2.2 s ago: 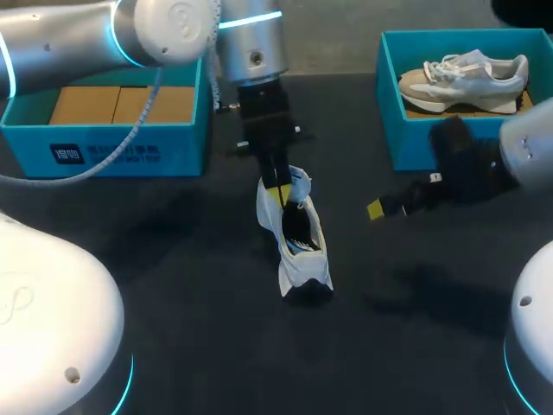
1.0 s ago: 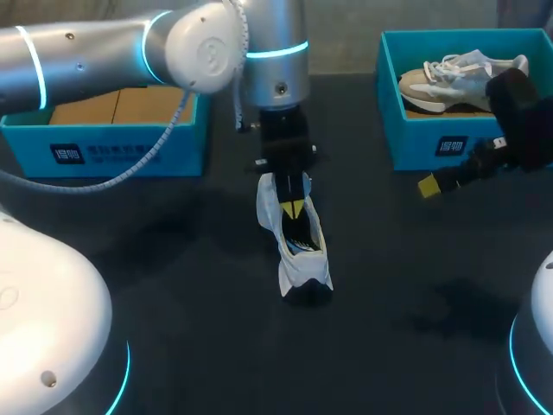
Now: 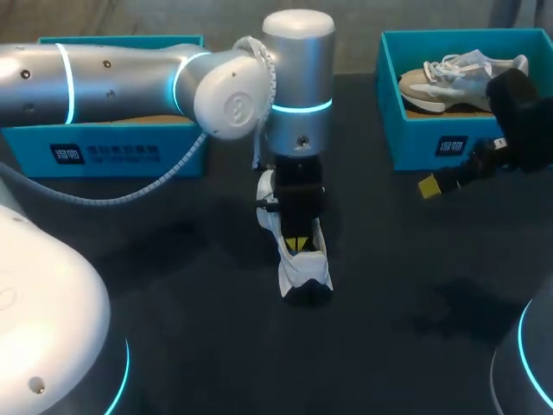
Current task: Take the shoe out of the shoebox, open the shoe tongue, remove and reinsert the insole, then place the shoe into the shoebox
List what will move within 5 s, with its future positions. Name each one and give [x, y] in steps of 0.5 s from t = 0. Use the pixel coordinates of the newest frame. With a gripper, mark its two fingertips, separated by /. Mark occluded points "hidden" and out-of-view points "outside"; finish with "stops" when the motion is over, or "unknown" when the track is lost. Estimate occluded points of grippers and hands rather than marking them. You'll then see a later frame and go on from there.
robot's left gripper: [294, 248]/[294, 248] [297, 242]/[297, 242] [299, 257]/[298, 257] [305, 253]/[305, 253] [303, 264]/[302, 264] [306, 261]/[306, 261] [295, 224]/[295, 224] [296, 215]/[287, 216] [313, 217]/[272, 221] [311, 217]/[266, 222] [309, 197]/[264, 203]

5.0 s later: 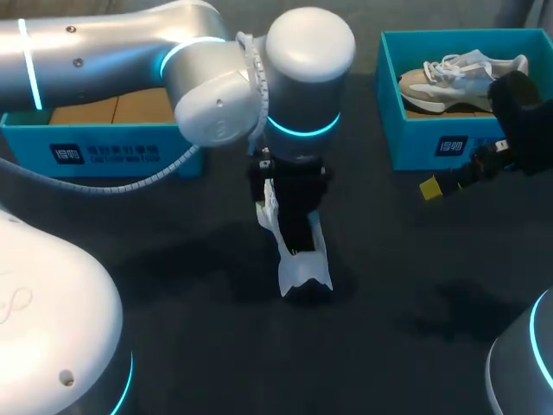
robot's left gripper: [309, 197]/[264, 203] [297, 165]/[250, 171] [283, 155]/[257, 157] [291, 171]/[275, 172] [299, 190]/[282, 191] [303, 201]/[286, 202] [298, 184]/[281, 184] [304, 215]/[287, 215] [297, 205]/[279, 207] [295, 190]/[272, 204] [279, 183]/[255, 217]

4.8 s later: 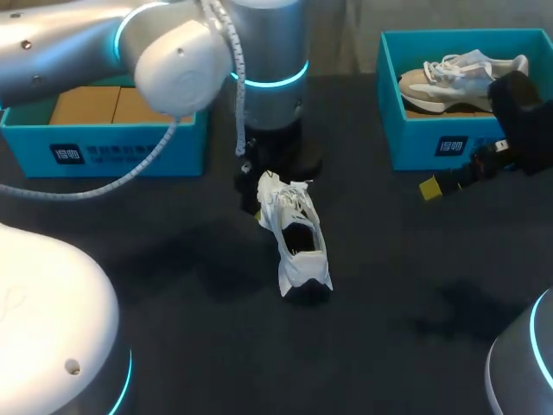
white sneaker with black trim: [294, 235] [294, 235] [294, 235] [294, 235] [294, 235] [294, 235] [291, 223] [287, 207] [283, 191] [282, 172] [281, 153]
robot's left gripper: [283, 185]/[256, 216] [276, 184]/[252, 219] [266, 181]/[262, 222] [285, 204]/[289, 246] [306, 245]/[308, 289] [302, 265]/[309, 308] [302, 278]/[306, 301] [301, 284]/[302, 292] [301, 248]/[301, 256] [305, 219]/[306, 228] [305, 217]/[305, 226]

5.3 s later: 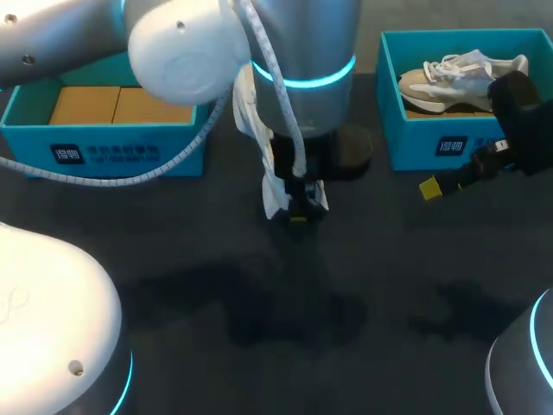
white sneaker with black trim: [280, 142] [232, 124] [168, 113] [118, 105] [71, 93] [42, 78] [26, 61] [19, 54] [24, 54] [44, 54] [58, 55]
robot's left gripper: [300, 212]/[300, 221] [245, 181]/[244, 188] [176, 165]/[175, 172] [113, 160]/[110, 166] [57, 143]/[53, 148] [19, 129]/[15, 135] [10, 100]/[7, 106] [12, 91]/[9, 96] [13, 88]/[9, 92] [3, 88]/outside outside

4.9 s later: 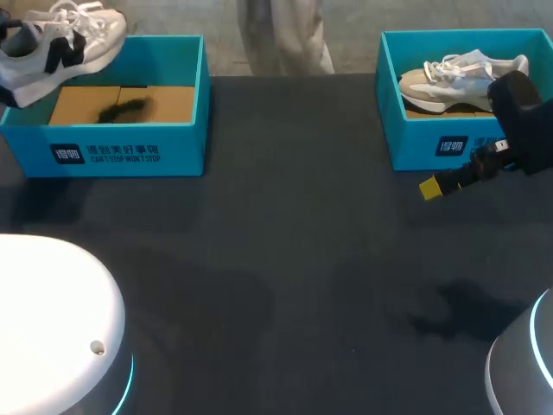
white sneaker with black trim: [56, 54] [64, 60] [70, 67] [72, 68] [79, 68] [91, 78] [105, 94] [110, 100] [110, 99] [106, 96] [105, 101]
robot's left gripper: outside outside outside outside [0, 68]/outside [20, 74]/[12, 72] [40, 92]/[33, 90] [47, 99]/[40, 97] [48, 101]/[41, 99] [41, 96]/[35, 94] [39, 106]/[32, 104]

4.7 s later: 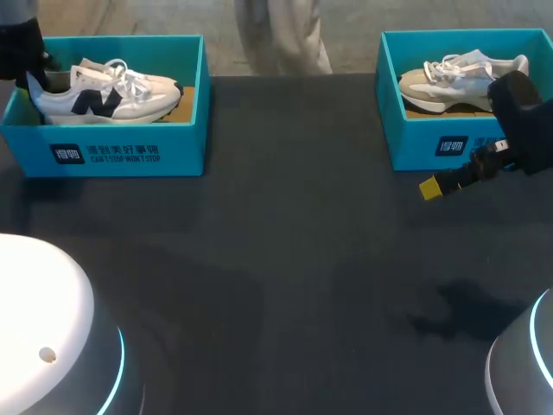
white sneaker with black trim: [105, 96] [105, 105] [110, 116] [114, 123] [115, 126] stops
robot's left gripper: [41, 99]/[34, 98] [40, 110]/[33, 109] [45, 124]/[38, 123] [51, 133]/[44, 132] [53, 136]/[46, 135] [65, 136]/[40, 130] [72, 114]/[33, 106] [67, 88]/[24, 86] [70, 76]/[22, 79] stops
robot's right gripper: [425, 193]/[456, 183] [425, 193]/[456, 183] [425, 193]/[456, 183] [425, 193]/[456, 183] [425, 193]/[456, 183] [425, 193]/[456, 183] [425, 193]/[456, 183] [424, 193]/[456, 183] [424, 193]/[456, 183] [461, 123]/[504, 110] [444, 70]/[483, 56]

